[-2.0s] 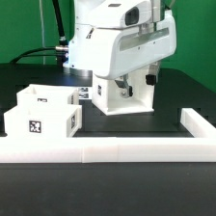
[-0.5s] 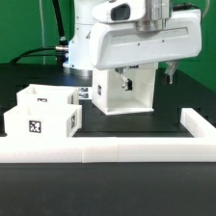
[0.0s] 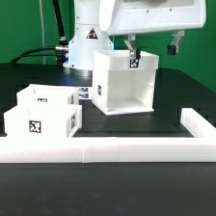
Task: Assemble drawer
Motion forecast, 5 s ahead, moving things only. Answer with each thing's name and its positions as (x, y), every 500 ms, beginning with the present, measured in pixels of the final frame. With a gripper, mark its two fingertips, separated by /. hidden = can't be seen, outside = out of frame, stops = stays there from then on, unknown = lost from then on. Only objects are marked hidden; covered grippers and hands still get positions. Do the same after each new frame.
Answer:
white drawer housing: (125, 82) (125, 82) (125, 82) (125, 82) (124, 82) (124, 82) (124, 82) (125, 87) (129, 93) (137, 99) (142, 102)
gripper: (139, 58)/(169, 55) (139, 49)/(169, 47) (133, 44)/(162, 42) (132, 56)/(158, 54) (138, 63)/(155, 62) (146, 62)/(147, 62) (146, 62)/(147, 62) (149, 67)/(151, 67) (153, 73)/(155, 73) (167, 80)/(169, 80) (172, 81)/(174, 80)

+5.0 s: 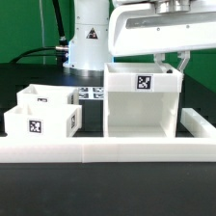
white drawer housing: (142, 102) (144, 100) (151, 99) (156, 99) (167, 99) (173, 102) (178, 104) stops
gripper: (172, 81)/(174, 80) (177, 80)/(179, 80) (180, 78)/(183, 78) (180, 76)/(182, 76) (182, 75)/(183, 75) (189, 80)/(190, 80) (190, 83)/(191, 83) (176, 84)/(199, 82) (159, 57)/(195, 47) (145, 55)/(186, 45) (118, 56)/(162, 48)

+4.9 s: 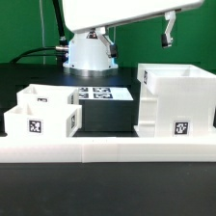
white drawer with knob: (44, 122) (44, 122) (44, 122) (44, 122) (44, 122) (44, 122) (44, 122) (44, 122) (44, 121) (40, 120) (37, 119)
gripper: (118, 55)/(162, 48) (104, 56)/(145, 52) (79, 65)/(118, 63) (74, 66)/(114, 65) (57, 84)/(95, 85) (53, 91)/(90, 92) (49, 104)/(85, 106) (49, 118)/(84, 120) (50, 122)/(85, 125) (61, 123)/(73, 124) (66, 123)/(68, 123)

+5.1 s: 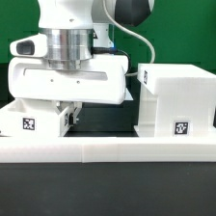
white drawer with knob: (36, 119) (36, 114) (38, 114) (49, 116) (60, 118) (75, 120) (89, 121) (107, 124) (109, 125) (113, 128) (113, 128)
gripper: (66, 123)/(68, 123) (66, 118)/(68, 118) (67, 117)/(69, 117) (69, 115)/(71, 114) (66, 115)/(68, 114) (69, 114)/(69, 113) (70, 115)/(70, 114) (90, 117)/(90, 116) (91, 117)/(91, 117) (96, 121)/(96, 120) (97, 122)/(97, 121)

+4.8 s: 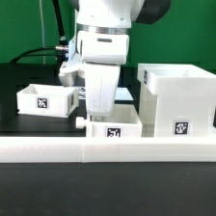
white drawer with knob: (112, 128) (115, 128) (118, 128) (119, 128) (119, 128) (118, 128) (119, 128) (120, 128) (120, 128) (114, 128) (106, 127)
gripper: (95, 121)/(95, 121) (98, 122)/(98, 121) (97, 123)/(97, 122) (101, 123)/(101, 122) (101, 123)/(100, 122) (101, 123)/(100, 122) (101, 122)/(101, 121) (101, 122)/(101, 121) (100, 121)/(100, 121) (100, 120)/(100, 119) (86, 120)/(86, 119)

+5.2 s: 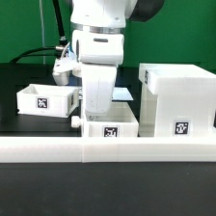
white drawer housing: (178, 106) (178, 106) (178, 106) (178, 106) (178, 106) (179, 106) (178, 106) (179, 107) (175, 106) (172, 106) (172, 106)
white drawer with knob: (108, 127) (105, 126) (115, 126) (126, 128) (126, 128) (132, 128) (131, 128) (138, 129) (134, 130) (131, 130) (131, 130)
gripper: (89, 120)/(89, 119) (87, 119)/(87, 118) (96, 120)/(96, 119) (103, 121)/(103, 120) (105, 121)/(105, 120) (111, 121)/(110, 121) (110, 122)/(110, 121) (116, 123)/(116, 122) (113, 126)/(110, 115) (113, 106)/(111, 95) (83, 100)/(81, 87)

